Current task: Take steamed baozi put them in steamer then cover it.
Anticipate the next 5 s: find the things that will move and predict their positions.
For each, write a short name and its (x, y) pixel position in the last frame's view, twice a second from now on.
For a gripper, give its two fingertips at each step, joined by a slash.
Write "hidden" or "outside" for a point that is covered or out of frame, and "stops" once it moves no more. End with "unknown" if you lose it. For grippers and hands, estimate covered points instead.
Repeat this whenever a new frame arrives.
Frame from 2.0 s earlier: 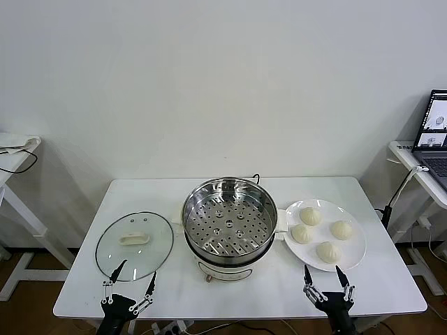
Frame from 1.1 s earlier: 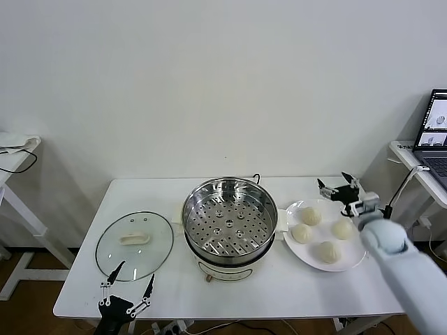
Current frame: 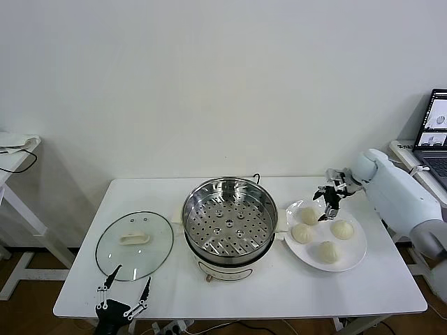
white baozi: (311, 216) (310, 216) (309, 215) (284, 202) (255, 187) (232, 188) (226, 202) stops
robot's left gripper: (119, 264)/(151, 276) (120, 266)/(151, 278) (120, 266)/(151, 278) (120, 264)/(151, 275) (122, 262)/(153, 274) (119, 263)/(151, 274) (118, 265)/(149, 276) (116, 264)/(148, 275) (120, 264)/(152, 276) (122, 268)/(153, 280) (126, 271)/(157, 284)
robot's right gripper: (316, 200)/(321, 221) (311, 204)/(316, 223) (311, 206)/(316, 221) (296, 177)/(306, 191) (243, 166)/(261, 175) (222, 190)/(241, 193) (219, 202)/(238, 204) (226, 190)/(251, 198) (286, 186)/(303, 208) (302, 213)/(312, 235) (301, 219)/(307, 241)

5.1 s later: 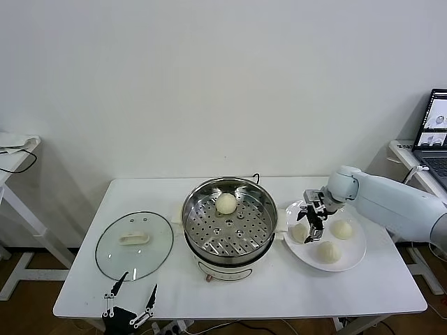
white baozi: (302, 233) (299, 222) (297, 210) (255, 202) (222, 209) (205, 220) (199, 225) stops
robot's left gripper: (126, 271)/(157, 283) (123, 269)/(154, 281) (122, 265)/(154, 276) (124, 260)/(155, 272) (122, 258)/(154, 270) (120, 258)/(152, 270) (119, 259)/(151, 270) (120, 258)/(152, 270) (122, 263)/(153, 274) (119, 263)/(151, 274) (118, 264)/(150, 276)
robot's right gripper: (301, 219)/(307, 242) (302, 223)/(307, 239) (292, 194)/(299, 210) (247, 184)/(258, 201) (214, 203)/(223, 219) (199, 214)/(207, 231) (198, 211)/(209, 234) (259, 185)/(272, 209) (326, 218)/(341, 243) (331, 235)/(344, 260) (329, 238)/(339, 261)

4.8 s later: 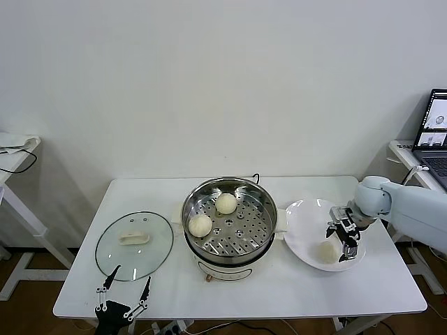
white baozi: (329, 252) (329, 252) (321, 238) (273, 211) (240, 223) (235, 240) stops
robot's right gripper: (330, 236)/(341, 260) (329, 240)/(338, 261) (316, 221)/(326, 238) (262, 181)/(281, 193) (230, 224)/(252, 225) (227, 240)/(249, 236) (222, 239)/(250, 235) (256, 189)/(281, 203) (325, 181)/(337, 204) (346, 207)/(354, 229) (342, 216)/(349, 238)

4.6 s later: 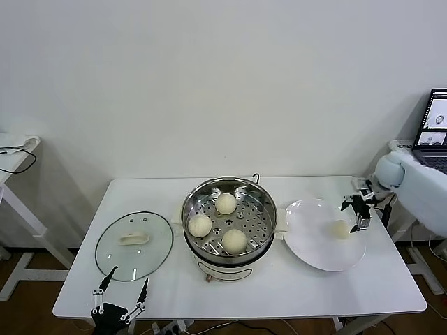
white baozi: (342, 230) (339, 221) (337, 213) (318, 210) (287, 211) (256, 211) (256, 214) stops
robot's left gripper: (115, 265)/(148, 276) (115, 266)/(147, 277) (115, 266)/(148, 277) (118, 263)/(150, 274) (119, 262)/(151, 273) (119, 262)/(152, 274) (118, 262)/(151, 273) (117, 259)/(150, 270) (106, 241)/(140, 251) (103, 220)/(134, 232) (114, 225)/(132, 240)
robot's right gripper: (345, 211)/(354, 233) (341, 218)/(348, 237) (342, 213)/(346, 228) (302, 174)/(309, 190) (261, 189)/(272, 206) (254, 204)/(264, 220) (251, 207)/(262, 224) (246, 199)/(259, 222) (223, 153)/(225, 181) (272, 123)/(249, 141) (313, 164)/(285, 168)

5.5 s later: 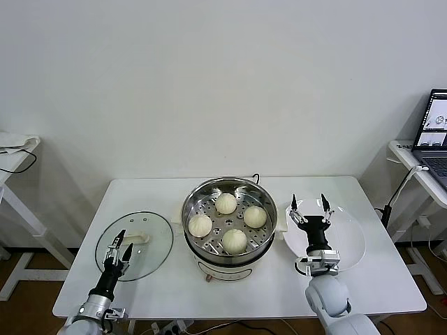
glass lid with cream handle: (134, 246) (134, 246) (134, 246) (134, 246) (128, 242) (119, 237) (122, 202) (163, 191) (208, 201) (229, 210) (232, 214)
robot's left gripper: (124, 228)/(133, 242) (128, 223)/(134, 236) (130, 218)/(135, 232) (131, 219)/(134, 229) (133, 225)/(134, 227) (119, 215)/(120, 217) (97, 177)/(99, 179) (154, 160)/(156, 162) (208, 172)/(209, 175) (228, 183)/(228, 186) (234, 185)/(234, 188)
robot's right gripper: (324, 194)/(296, 194) (328, 203)/(299, 201) (329, 205)/(301, 204) (331, 203)/(302, 201) (332, 199)/(304, 197) (332, 198)/(304, 197) (336, 195)/(307, 193) (343, 192)/(314, 189) (352, 194)/(322, 191) (354, 197)/(325, 192) (356, 199)/(327, 194)

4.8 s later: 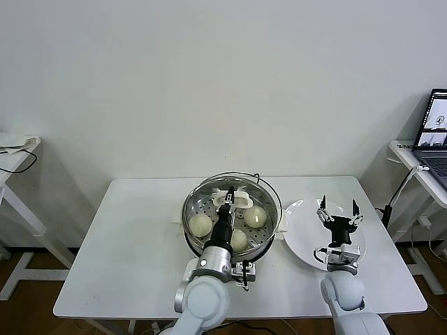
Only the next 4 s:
robot's left gripper: (232, 185)/(233, 188) (234, 187)/(234, 190) (233, 189)/(233, 192) (233, 189)/(233, 192) (231, 189)/(231, 192) (231, 189)/(231, 194) (229, 187)/(229, 201) (199, 185)/(208, 206) (135, 185)/(165, 198)
robot's right gripper: (355, 199)/(327, 195) (355, 198)/(327, 193) (354, 198)/(326, 193) (353, 199)/(324, 194) (352, 199)/(324, 195) (353, 199)/(324, 194) (352, 200)/(323, 195) (352, 201)/(323, 198) (355, 210)/(326, 206)

